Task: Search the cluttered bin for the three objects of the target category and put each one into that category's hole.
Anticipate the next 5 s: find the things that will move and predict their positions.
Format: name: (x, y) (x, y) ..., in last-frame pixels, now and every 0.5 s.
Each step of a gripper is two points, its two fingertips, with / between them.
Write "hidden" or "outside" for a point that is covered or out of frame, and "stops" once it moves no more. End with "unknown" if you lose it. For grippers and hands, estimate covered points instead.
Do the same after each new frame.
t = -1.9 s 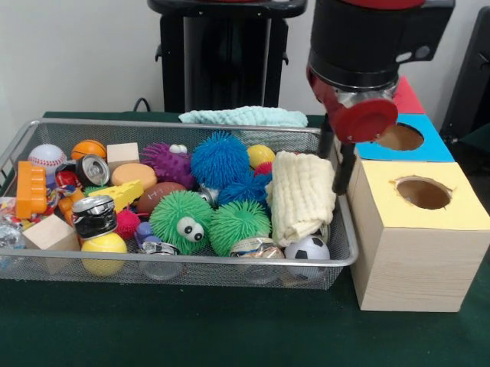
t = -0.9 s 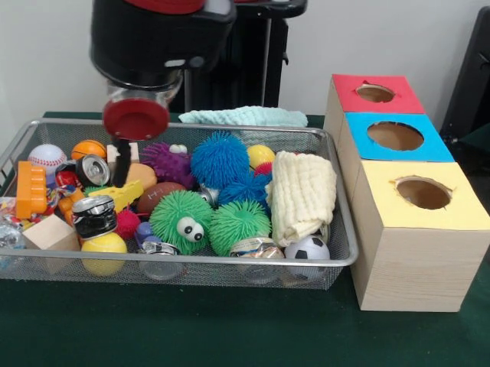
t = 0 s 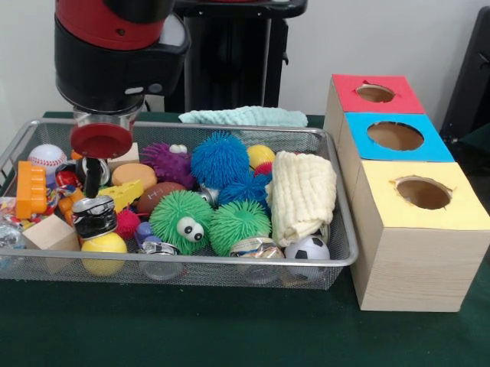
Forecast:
gripper: (90, 184)/(88, 155) (63, 180)/(59, 151) (36, 197)/(29, 168) (56, 221)/(48, 194) (72, 219)/(64, 193) (43, 201)/(30, 173) (38, 198)/(24, 170) (44, 196)/(30, 169) (65, 185)/(53, 160) (72, 189)/(59, 165) (68, 204)/(55, 181)

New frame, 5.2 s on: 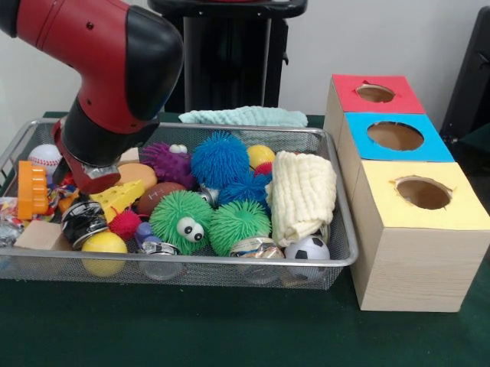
long orange toy brick: (32, 190) (32, 190) (32, 190) (32, 190) (32, 190) (32, 190) (31, 190) (19, 191) (13, 190) (11, 185) (14, 182)
gripper: (66, 205)/(53, 182) (64, 206)/(50, 183) (61, 206)/(47, 184) (54, 198)/(54, 198) (60, 201)/(60, 201) (63, 201)/(63, 201) (47, 197)/(47, 197) (24, 208)/(24, 208) (15, 203)/(15, 203) (13, 186)/(13, 186) (19, 180)/(19, 180)

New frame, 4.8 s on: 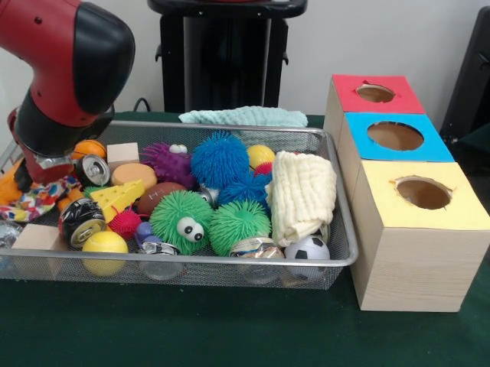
colorful polka-dot wrapper: (37, 200) (37, 203) (36, 207) (31, 212) (32, 211) (32, 211) (28, 215) (27, 216) (28, 215) (38, 196) (67, 187)
long orange toy brick: (11, 183) (17, 180) (17, 181) (18, 183) (22, 181) (23, 180) (22, 185) (19, 186) (22, 183) (28, 181) (38, 191)
gripper: (15, 181)/(15, 181) (32, 181)/(32, 181) (30, 193)/(30, 193) (35, 206)/(32, 201) (47, 214)/(35, 194) (48, 216)/(35, 196) (43, 220)/(31, 201) (32, 209)/(32, 209) (37, 206)/(37, 206) (37, 177)/(37, 177) (48, 181)/(48, 181)

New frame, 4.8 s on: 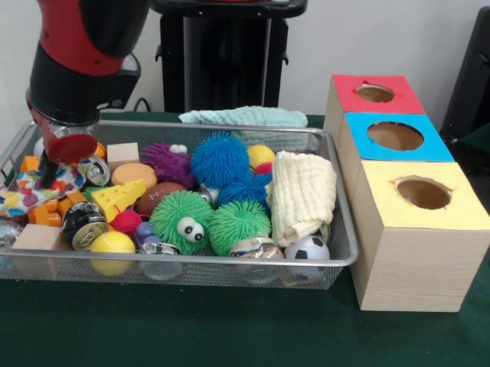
colorful polka-dot wrapper: (41, 189) (105, 185) (183, 171) (291, 153) (387, 154) (412, 166) (399, 175) (404, 185) (418, 192) (421, 181) (393, 165)
gripper: (39, 176)/(39, 176) (86, 180)/(86, 180) (183, 153)/(183, 153) (298, 136)/(298, 136) (388, 137)/(388, 137) (415, 148)/(415, 148) (400, 165)/(400, 165) (399, 180)/(399, 180) (423, 201)/(423, 201) (429, 190)/(429, 190) (393, 147)/(393, 147)

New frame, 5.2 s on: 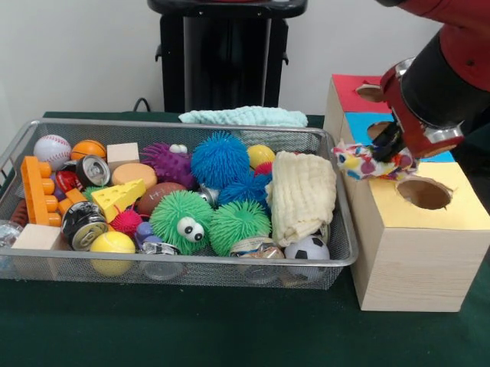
colorful polka-dot wrapper: (375, 161) (352, 199) (349, 214) (352, 202) (372, 174) (392, 162) (394, 172) (392, 186) (404, 188) (418, 190) (422, 192)
gripper: (380, 146)/(380, 146) (359, 192)/(359, 192) (363, 212)/(363, 212) (360, 196)/(360, 196) (370, 152)/(370, 152) (392, 133)/(392, 133) (387, 154)/(387, 154) (390, 174)/(390, 174) (402, 180)/(402, 180) (419, 189)/(419, 189) (432, 196)/(432, 196)

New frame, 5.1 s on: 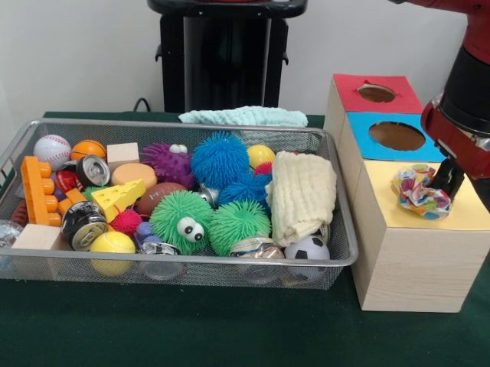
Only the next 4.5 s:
gripper: (432, 196)/(432, 196) (428, 198)/(428, 198) (418, 211)/(418, 211) (417, 211)/(417, 211) (416, 211)/(416, 211) (413, 218)/(409, 213) (413, 218)/(409, 213) (414, 215)/(408, 207) (418, 207)/(409, 196) (427, 193)/(413, 177)

